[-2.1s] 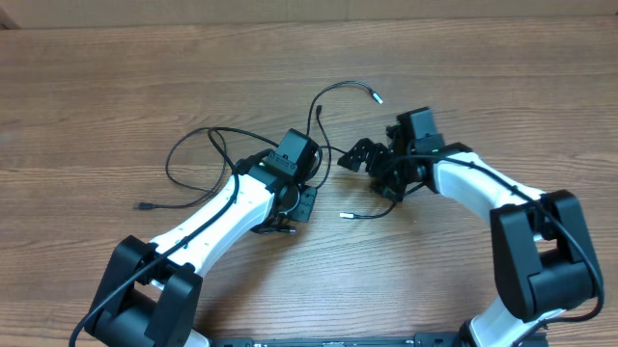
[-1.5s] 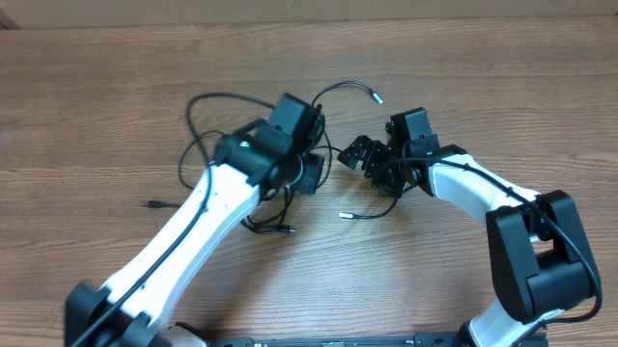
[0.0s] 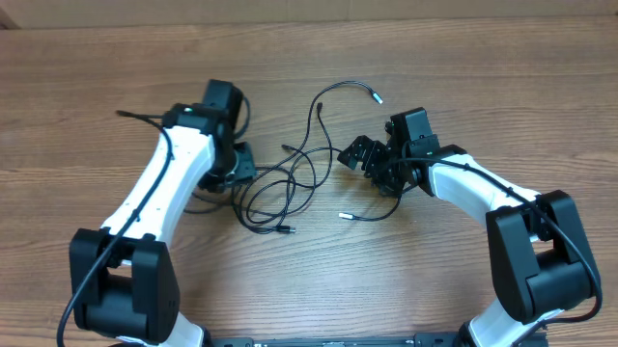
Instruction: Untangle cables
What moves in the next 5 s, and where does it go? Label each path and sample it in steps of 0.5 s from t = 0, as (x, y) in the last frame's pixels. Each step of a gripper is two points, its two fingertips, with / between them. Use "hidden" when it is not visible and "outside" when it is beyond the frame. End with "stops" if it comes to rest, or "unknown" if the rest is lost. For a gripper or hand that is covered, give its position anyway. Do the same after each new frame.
short black cable: (217, 166) (220, 169) (221, 171) (219, 172) (218, 173) (213, 173) (205, 173) (208, 174) (212, 176) (200, 173) (179, 156)
robot's left gripper: (226, 185)/(242, 180) (226, 210)/(240, 202) (214, 206)/(229, 194) (219, 210)/(230, 198) (220, 205)/(231, 191) (220, 214)/(236, 187) (212, 214)/(226, 184) (225, 223)/(232, 205) (224, 222)/(230, 202) (221, 214)/(221, 214) (195, 147)/(195, 147)

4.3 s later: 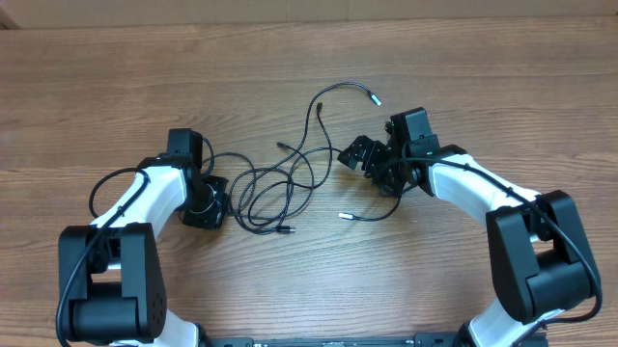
short black cable: (210, 177) (185, 167) (169, 141) (153, 115) (133, 93) (129, 92) (127, 117) (124, 152) (116, 155) (108, 157) (100, 159)
black USB cable: (277, 188) (276, 188) (262, 187) (249, 186) (243, 187) stops
black cable with silver plugs: (319, 165) (319, 165) (313, 164) (307, 164) stops
robot's left gripper: (224, 214)/(224, 213) (208, 184)/(208, 184) (164, 96)/(164, 96) (120, 74)/(120, 74) (110, 32)/(111, 31) (100, 54)/(101, 54) (115, 67)/(115, 67) (108, 128)/(108, 128) (75, 97)/(75, 97) (63, 120)/(66, 117) (93, 133)/(109, 119)

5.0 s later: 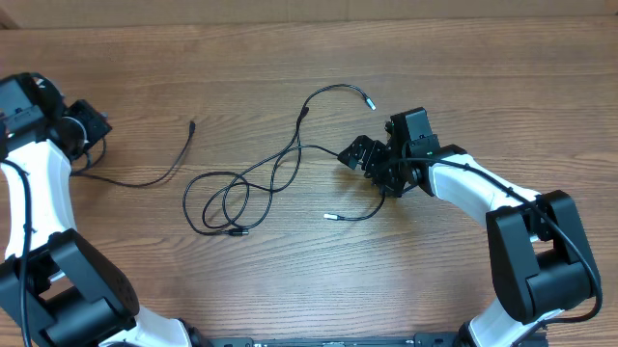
short black cable: (100, 159) (103, 154) (100, 152) (82, 145) (88, 150) (89, 151) (89, 152) (89, 154) (82, 149) (60, 137) (73, 141)
robot's left gripper: (93, 133)/(109, 119) (170, 141)/(192, 134) (180, 144)/(183, 143) (103, 122)/(104, 121) (71, 157)/(83, 137) (58, 187)/(76, 159) (63, 184)/(77, 162) (77, 177)/(78, 176) (69, 159)/(69, 159) (30, 130)/(30, 130) (43, 146)/(72, 116)

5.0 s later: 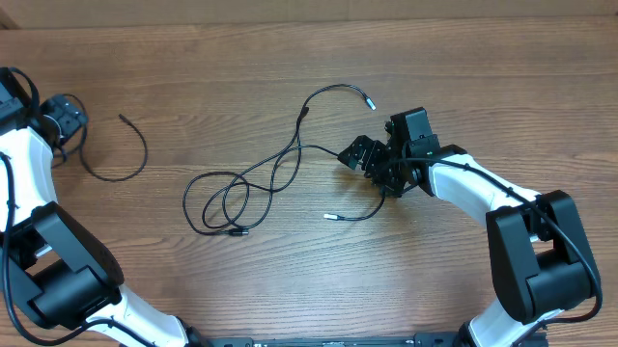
black USB cable: (243, 188) (243, 188) (243, 188) (243, 188) (243, 188) (245, 188) (248, 187) (303, 173) (371, 161) (369, 165) (359, 164)
black cable with silver plugs: (305, 164) (305, 164) (305, 164) (305, 164) (305, 164) (305, 164) (305, 165) (345, 148) (396, 145) stops
robot's left gripper: (43, 146)/(72, 116) (108, 141)/(128, 117) (191, 153)/(216, 136) (199, 172)/(234, 155) (203, 166)/(228, 156) (202, 166)/(229, 155) (199, 167)/(232, 154) (223, 155)/(255, 148) (236, 153)/(266, 149) (257, 154)/(274, 155) (285, 161)/(285, 161)
robot's right gripper: (342, 158)/(373, 180) (342, 158)/(373, 180) (342, 158)/(373, 180) (345, 160)/(372, 178) (314, 138)/(343, 153) (286, 152)/(321, 165) (308, 165)/(308, 165) (385, 147)/(385, 147) (446, 150)/(446, 150) (437, 170)/(437, 170) (419, 175)/(419, 175)

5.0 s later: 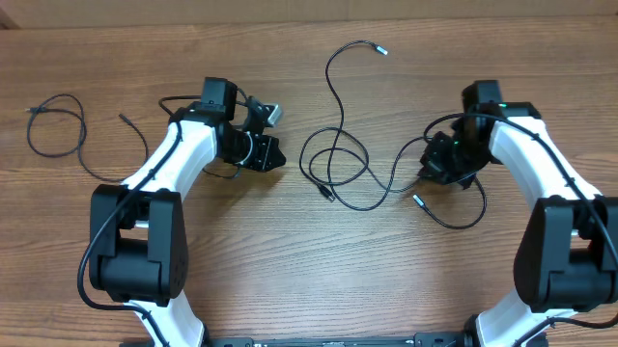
black USB cable: (359, 164) (333, 170) (323, 169) (304, 163) (282, 160) (274, 157) (263, 158) (257, 162) (257, 162) (263, 162) (265, 162)
robot's left gripper: (285, 161)/(285, 161) (284, 162)/(294, 164) (289, 160)/(315, 159) (285, 163)/(312, 159) (282, 167)/(291, 166) (277, 175)/(294, 174) (273, 175)/(293, 170) (251, 181)/(276, 174) (246, 186)/(272, 180) (263, 161)/(295, 160) (290, 170)/(324, 175)
robot's right gripper: (419, 175)/(419, 175) (386, 180)/(386, 180) (374, 179)/(374, 179) (347, 169)/(347, 169) (341, 162)/(341, 162) (309, 148)/(309, 148) (301, 164)/(301, 164) (286, 186)/(305, 189) (321, 172)/(341, 182) (354, 161)/(387, 179) (355, 159)/(389, 177)

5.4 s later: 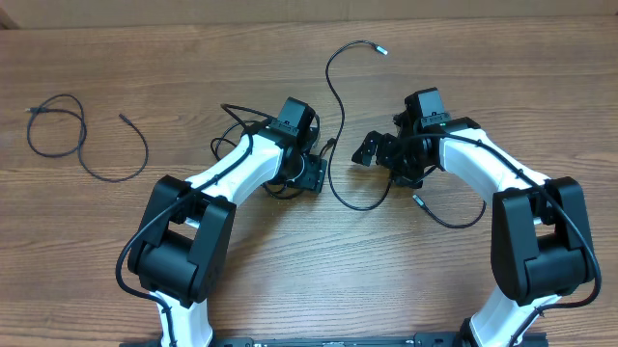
black USB cable: (267, 162) (267, 162) (267, 162) (267, 162) (267, 162) (267, 162) (267, 162) (266, 161) (264, 158) (253, 152) (243, 146)
robot's left gripper: (292, 178)/(320, 182) (287, 175)/(327, 181) (287, 175)/(327, 181) (287, 175)/(327, 181) (288, 173)/(328, 179) (282, 167)/(323, 173) (287, 149)/(328, 154) (316, 163)/(316, 163) (309, 147)/(309, 147) (273, 132)/(274, 132) (238, 140)/(276, 136)

